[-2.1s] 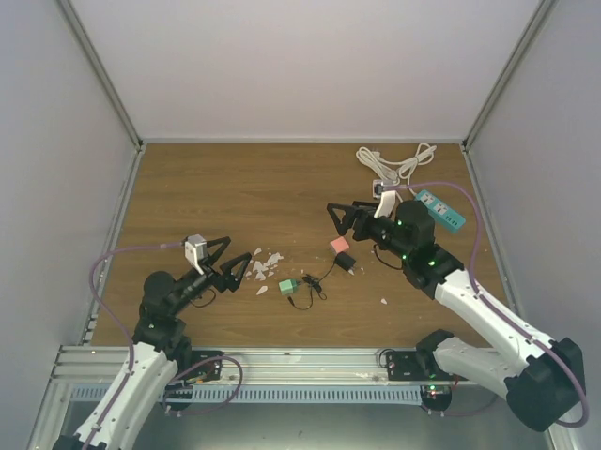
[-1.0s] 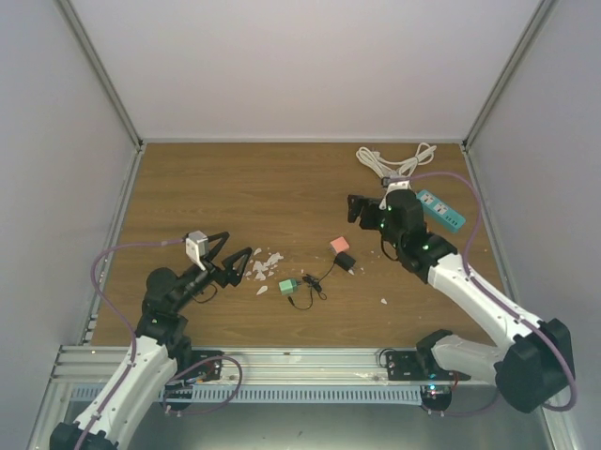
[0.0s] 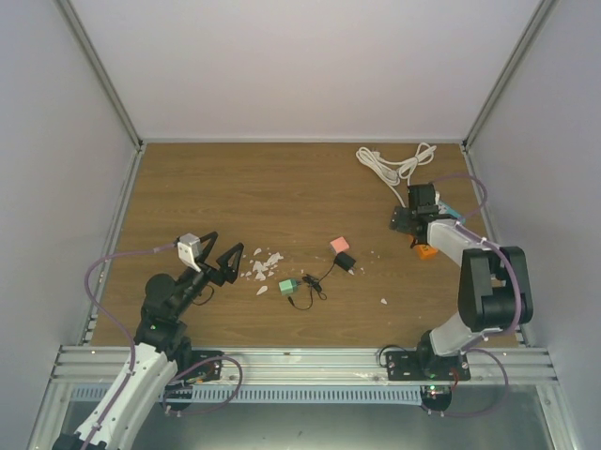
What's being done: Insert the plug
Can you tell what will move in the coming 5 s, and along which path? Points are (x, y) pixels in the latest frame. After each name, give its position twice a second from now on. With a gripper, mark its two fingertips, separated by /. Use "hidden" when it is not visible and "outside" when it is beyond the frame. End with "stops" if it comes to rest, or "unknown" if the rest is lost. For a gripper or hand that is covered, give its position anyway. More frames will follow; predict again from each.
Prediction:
orange power strip: (419, 233) (418, 233) (416, 233) (380, 228) (339, 221) (313, 210) (297, 229) (311, 222) stops
robot's right gripper: (399, 219)/(431, 228) (408, 217)/(438, 228) (402, 220)/(425, 227) (372, 222)/(387, 221) (327, 217)/(341, 210) (296, 207)/(307, 196) (278, 228)/(291, 211) (322, 189)/(350, 173) (415, 178)/(449, 177) (410, 202)/(439, 197) (417, 198)/(431, 195)

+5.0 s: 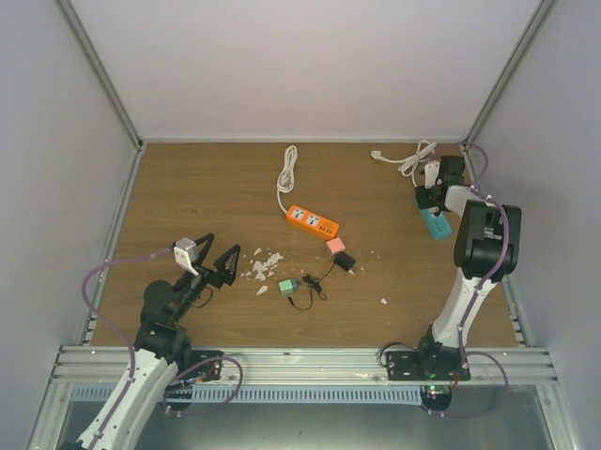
orange power strip: (313, 222) (313, 222) (313, 222) (313, 222) (313, 222) (313, 222) (313, 222) (300, 231) (272, 252) (265, 262) (265, 262)
teal power strip: (433, 214) (439, 209) (440, 210) (439, 210) (431, 211) (390, 200) (333, 190) (308, 208) (293, 239) (293, 246) (302, 234)
robot's right gripper: (418, 197)/(430, 194) (389, 189)/(406, 184) (415, 190)/(445, 185) (417, 202)/(445, 200) (419, 202)/(433, 200) (374, 195)/(386, 188) (306, 191)/(315, 180) (298, 206)/(306, 194) (271, 247)/(277, 233) (277, 244)/(285, 230) (285, 229)/(297, 217)

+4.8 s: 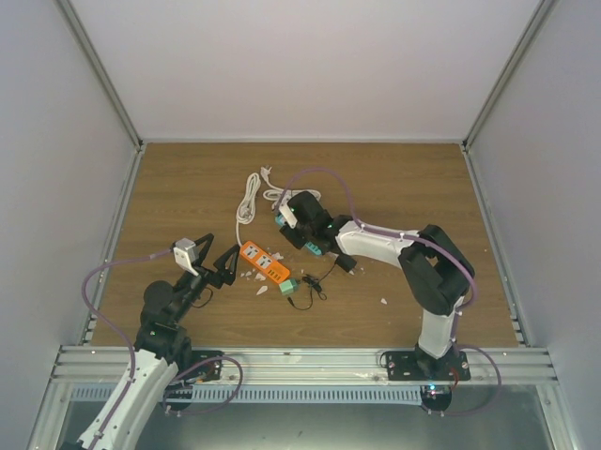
teal power strip: (300, 234) (307, 234) (309, 234) (297, 245) (314, 241) stops
robot's right gripper: (284, 229)/(295, 217) (293, 227)/(306, 218) (297, 223)/(311, 216) (280, 240)/(293, 231) (299, 234)/(316, 225) (316, 210)/(349, 203) (344, 220)/(376, 228) (339, 229)/(369, 237) (342, 239)/(362, 245) (343, 236)/(358, 240) (347, 228)/(363, 229)

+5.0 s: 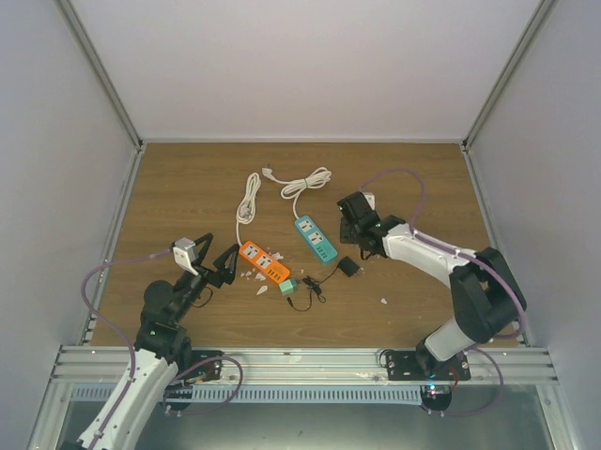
robot's left gripper: (211, 235)/(238, 245) (234, 243)/(254, 257) (266, 253)/(278, 271) (293, 268)/(299, 289) (297, 271)/(301, 293) (304, 276)/(305, 296) (313, 279)/(313, 296) (319, 284)/(318, 286) (315, 271)/(316, 274) (296, 253)/(303, 263) (295, 254)/(303, 265)
robot's right gripper: (347, 227)/(362, 228) (312, 237)/(327, 230) (300, 283)/(313, 270) (305, 287)/(317, 272) (302, 297)/(313, 282) (298, 302)/(308, 285) (301, 302)/(309, 285) (304, 294)/(311, 278) (313, 277)/(343, 252) (348, 306)/(387, 300) (375, 290)/(411, 304)

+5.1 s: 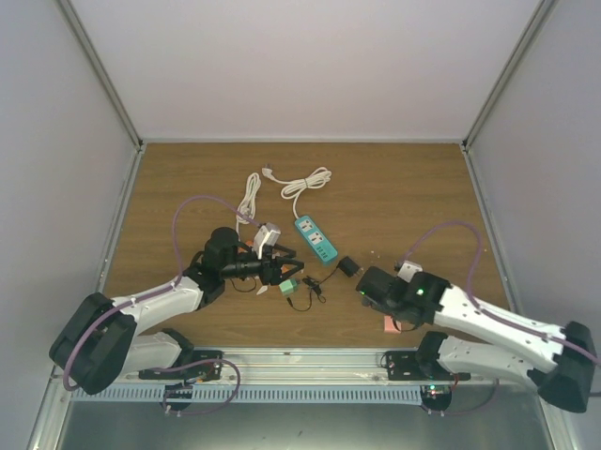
pink cube plug: (393, 324) (391, 325) (386, 327) (385, 326) hidden hidden hidden hidden hidden (302, 303) (302, 303)
robot's left gripper: (295, 254)/(303, 265) (293, 254)/(301, 266) (292, 255)/(300, 268) (292, 256)/(300, 268) (291, 255)/(300, 268) (290, 255)/(299, 268) (289, 255)/(298, 268) (282, 263)/(293, 274) (279, 253)/(290, 263) (254, 243)/(267, 248) (254, 243)/(266, 248)
robot's right gripper: (372, 293)/(408, 307) (375, 307)/(401, 317) (369, 309)/(394, 318) (359, 320)/(391, 326) (335, 321)/(364, 324) (344, 326)/(366, 329) (301, 290)/(322, 284) (301, 294)/(318, 282) (300, 289)/(330, 272) (269, 292)/(293, 277) (275, 287)/(295, 278)

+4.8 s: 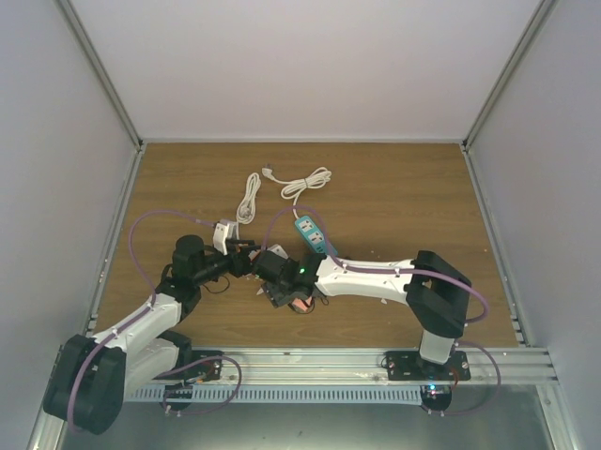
green plug: hidden hidden hidden hidden (299, 282) (302, 283) (317, 273) (331, 258) stops
robot's left gripper: (254, 243)/(266, 248) (253, 242)/(265, 247) (253, 241)/(265, 246) (252, 241)/(264, 246) (252, 241)/(264, 246) (252, 241)/(264, 246) (261, 248)/(272, 258) (291, 277)/(301, 318) (313, 263)/(333, 297) (330, 252)/(353, 279) (330, 249)/(351, 271)
robot's right gripper: (272, 292)/(293, 277) (278, 288)/(298, 284) (297, 288)/(315, 287) (285, 278)/(303, 276) (291, 273)/(305, 271) (295, 272)/(304, 271) (313, 261)/(322, 262) (338, 243)/(345, 247) (332, 245)/(340, 248) (334, 248)/(341, 250) (337, 246)/(344, 249)

